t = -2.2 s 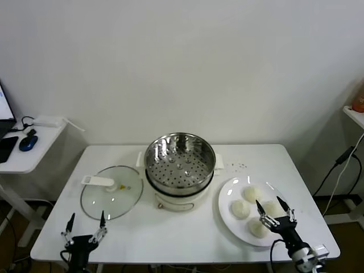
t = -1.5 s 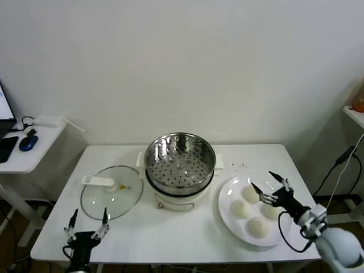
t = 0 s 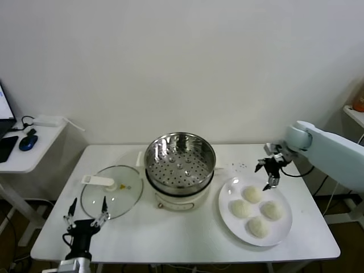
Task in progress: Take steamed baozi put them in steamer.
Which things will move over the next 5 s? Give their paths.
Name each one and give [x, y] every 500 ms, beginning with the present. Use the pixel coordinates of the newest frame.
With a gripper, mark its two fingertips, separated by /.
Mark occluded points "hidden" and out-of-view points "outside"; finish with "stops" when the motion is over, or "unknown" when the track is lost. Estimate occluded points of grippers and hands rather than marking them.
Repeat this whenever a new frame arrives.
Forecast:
white baozi: [252, 194] [252, 194] [252, 194] [252, 193] [253, 192] [246, 172] [237, 147] [207, 133] [188, 142] [182, 150] [180, 152]
robot's right gripper: [256, 173]/[263, 191] [254, 181]/[261, 199] [250, 185]/[256, 203] [251, 186]/[256, 202] [251, 184]/[256, 199] [246, 168]/[253, 184] [225, 137]/[238, 151] [193, 130]/[210, 138] [178, 140]/[196, 144] [174, 147]/[191, 151] [172, 151]/[188, 154]

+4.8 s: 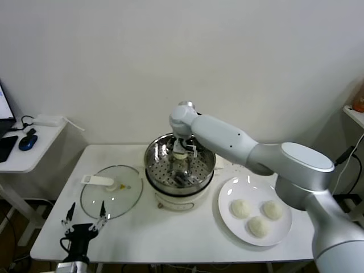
white baozi: [241, 209] [241, 209] [241, 209] [241, 209] [241, 209] [241, 209] [241, 209] [241, 208] [241, 208] [241, 207] [242, 194]
robot's right gripper: [173, 150]/[189, 153] [171, 151]/[189, 154] [178, 142]/[198, 148] [214, 139]/[229, 156] [248, 167]/[256, 188] [248, 193]/[254, 214] [243, 196]/[248, 216] [239, 197]/[244, 217] [238, 199]/[243, 217] [239, 199]/[243, 214] [239, 185]/[243, 201]

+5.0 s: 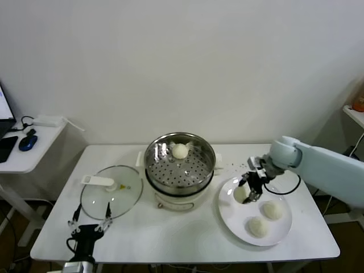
white baozi: [242, 194] [227, 167] [195, 147] [172, 152] [164, 161] [164, 163] stops
robot's right gripper: [239, 185]/[243, 201] [223, 157]/[227, 173] [191, 139]/[196, 154] [169, 146]/[173, 160] [163, 154]/[165, 168] [162, 155]/[165, 169] [162, 154]/[165, 172] [169, 147]/[173, 165] [209, 143]/[217, 162] [247, 175]/[256, 196] [258, 202]/[267, 224]

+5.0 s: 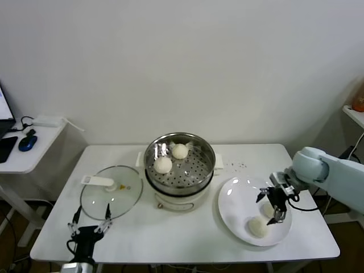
white baozi: [258, 227] [258, 227] [258, 227] [259, 226] [258, 225] [251, 203] [228, 171] [199, 157] [181, 165] [180, 176] [180, 179]
robot's right gripper: [258, 202]/[267, 224] [256, 211]/[266, 233] [255, 215]/[265, 237] [256, 216]/[265, 235] [256, 216]/[264, 233] [249, 198]/[259, 216] [223, 160]/[240, 173] [191, 150]/[210, 154] [173, 165]/[191, 164] [171, 178]/[189, 175] [173, 180]/[191, 178]

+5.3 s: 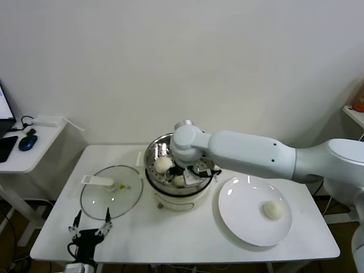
white baozi: [273, 210] [273, 210] [273, 210] [273, 210] [273, 210] [273, 210] [273, 210] [273, 210] [272, 209] [265, 197] [245, 165]
robot's left gripper: [80, 208]/[107, 206] [80, 209]/[107, 206] [81, 205]/[108, 203] [84, 202]/[111, 200] [85, 199]/[112, 198] [85, 200]/[112, 199] [85, 201]/[112, 200] [84, 202]/[111, 200] [84, 202]/[111, 201] [85, 202]/[112, 200] [89, 201]/[115, 199]
robot's right gripper: [171, 181]/[193, 178] [173, 174]/[195, 172] [196, 148]/[218, 159] [243, 142]/[253, 163] [269, 175]/[276, 197] [276, 194]/[284, 215] [274, 198]/[282, 219] [270, 200]/[278, 220] [270, 201]/[276, 218] [264, 193]/[269, 209] [245, 162]/[249, 178]

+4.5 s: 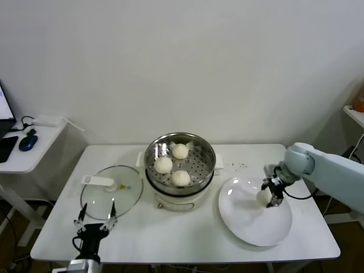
white baozi: [265, 197] [245, 165] [216, 148] [207, 155] [198, 161] [196, 164] stops
robot's left gripper: [85, 202]/[112, 200] [89, 201]/[115, 199] [87, 200]/[113, 198] [83, 202]/[110, 200] [84, 201]/[110, 199] [84, 201]/[110, 199] [84, 201]/[111, 199] [85, 202]/[111, 200] [85, 197]/[111, 196] stops
robot's right gripper: [264, 193]/[269, 209] [245, 162]/[249, 178] [218, 142]/[222, 158] [201, 146]/[205, 161] [197, 155]/[200, 170] [196, 157]/[199, 171] [196, 156]/[199, 172] [196, 151]/[199, 168] [203, 139]/[205, 157] [209, 128]/[205, 148] [223, 123]/[209, 140]

